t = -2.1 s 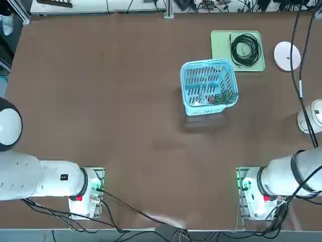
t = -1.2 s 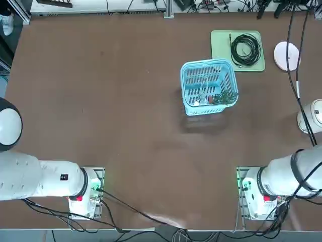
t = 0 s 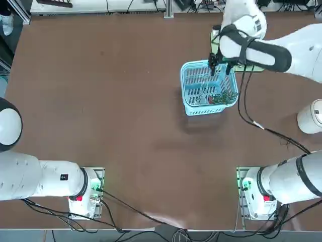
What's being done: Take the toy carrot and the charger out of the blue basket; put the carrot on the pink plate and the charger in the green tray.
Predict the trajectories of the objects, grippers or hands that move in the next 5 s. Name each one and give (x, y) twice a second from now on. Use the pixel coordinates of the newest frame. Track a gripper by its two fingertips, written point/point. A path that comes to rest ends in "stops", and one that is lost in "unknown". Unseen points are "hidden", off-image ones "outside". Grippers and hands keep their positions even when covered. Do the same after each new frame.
toy carrot with green leaves: (220, 98) (220, 98) (220, 98) (220, 98) (220, 98) (220, 98) (220, 98) (220, 99) (219, 100) (218, 98) (219, 90)
right gripper: (212, 75)/(227, 75) (204, 89)/(217, 88) (205, 95)/(217, 94) (206, 98)/(218, 97) (206, 101)/(218, 100) (205, 103)/(216, 102) (204, 104)/(214, 103) (205, 104)/(213, 103) (207, 104)/(212, 103) (208, 102)/(213, 101) (209, 94)/(215, 93)

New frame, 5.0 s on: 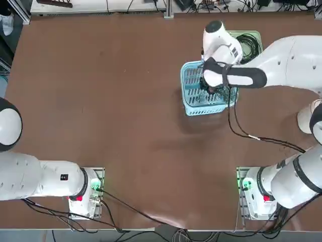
toy carrot with green leaves: (219, 90) (223, 76) (245, 55) (289, 33) (301, 34) (305, 40) (307, 46) (306, 49) (305, 53) (300, 60) (294, 67)
right gripper: (209, 94)/(215, 93) (213, 81)/(219, 81) (231, 66)/(237, 66) (268, 48)/(275, 47) (283, 46)/(289, 46) (288, 47)/(293, 49) (289, 49)/(294, 53) (289, 52)/(294, 56) (289, 54)/(294, 58) stops

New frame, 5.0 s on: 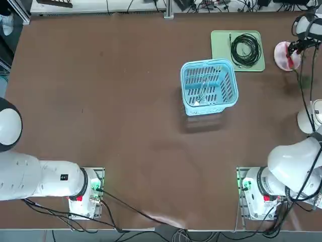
right gripper: (287, 54)/(295, 55) (288, 54)/(300, 51) (289, 47)/(302, 43) (287, 36)/(302, 32) (269, 28)/(286, 25) (241, 39)/(257, 36) (218, 62)/(231, 59) (211, 71)/(222, 68) (207, 77)/(214, 73) (202, 81)/(208, 78) (199, 84)/(205, 81)

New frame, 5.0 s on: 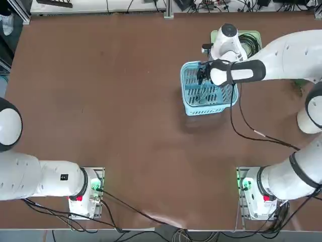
pale charger with white cable: (202, 93) (202, 93) (202, 93) (202, 93) (203, 92) (208, 88) (218, 81) (215, 78) (229, 47) (238, 37) (240, 35)
right gripper: (199, 84)/(205, 81) (200, 85)/(205, 82) (201, 86)/(205, 84) (202, 86)/(205, 85) (206, 83)/(208, 82) (211, 80)/(214, 80) (219, 77)/(222, 76) (223, 62)/(226, 61) (232, 35)/(236, 35) (239, 26)/(243, 26) (242, 25)/(246, 25)

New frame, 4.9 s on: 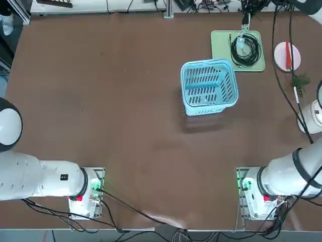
pale charger with white cable: (243, 34) (231, 39) (232, 40) (231, 42) (230, 44) (229, 46) (235, 48) stops
right gripper: (243, 24)/(248, 24) (236, 29)/(240, 29) (234, 31)/(238, 31) (234, 33)/(237, 33) (233, 36)/(236, 35) (233, 38)/(237, 37) (230, 38)/(240, 36) (229, 36)/(242, 34) (243, 21)/(258, 19) (253, 9)/(269, 7) outside

